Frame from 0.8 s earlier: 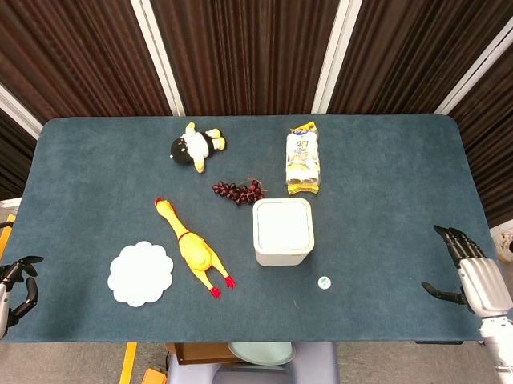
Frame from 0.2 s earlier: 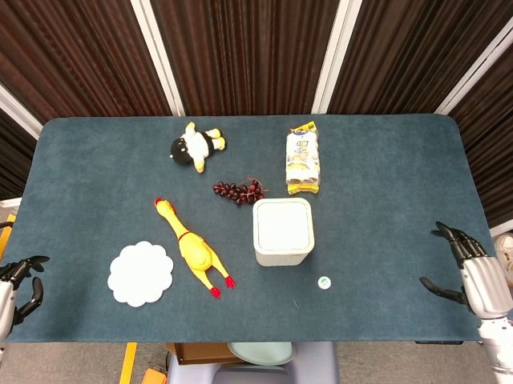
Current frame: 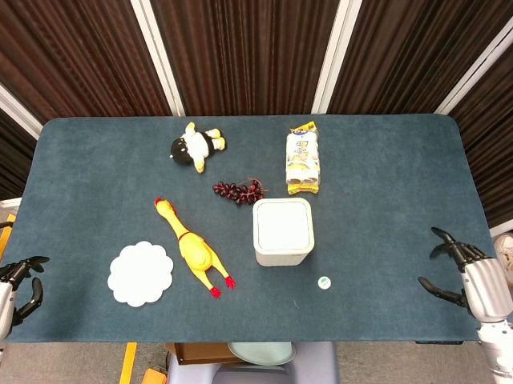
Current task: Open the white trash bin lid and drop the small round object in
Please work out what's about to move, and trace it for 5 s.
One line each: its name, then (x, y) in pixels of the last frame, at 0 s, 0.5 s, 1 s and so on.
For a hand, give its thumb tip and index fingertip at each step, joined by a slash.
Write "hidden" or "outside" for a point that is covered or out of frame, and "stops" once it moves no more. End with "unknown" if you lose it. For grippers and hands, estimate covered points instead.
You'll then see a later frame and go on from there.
white trash bin lid: (283, 226) (283, 226) (283, 226) (283, 226) (283, 226) (283, 226) (284, 227) (284, 213) (283, 200) stops
right robot hand: (419, 278)/(432, 228) (402, 266)/(390, 242) (370, 254)/(356, 246) (339, 250)/(328, 246) (324, 246)/(313, 243) (314, 243)/(304, 239) (310, 242)/(304, 239) (339, 248)/(330, 241) (363, 273)/(350, 253) (349, 291)/(336, 266) (331, 291)/(320, 272)

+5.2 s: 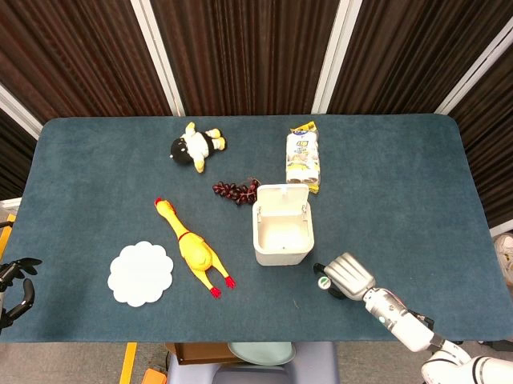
small round white and green cap: (324, 282) (324, 282) (328, 282) (341, 261) (314, 237) (293, 227) hidden hidden hidden hidden hidden
right robot hand: (329, 290)/(316, 271) (327, 290)/(315, 273) (330, 290)/(321, 274) (342, 270)/(337, 253) (315, 248)/(308, 230) (297, 238)/(289, 218) (315, 241)/(301, 206) (356, 245)/(352, 204) (415, 264)/(427, 219) (416, 268)/(434, 213) (414, 270)/(429, 214)

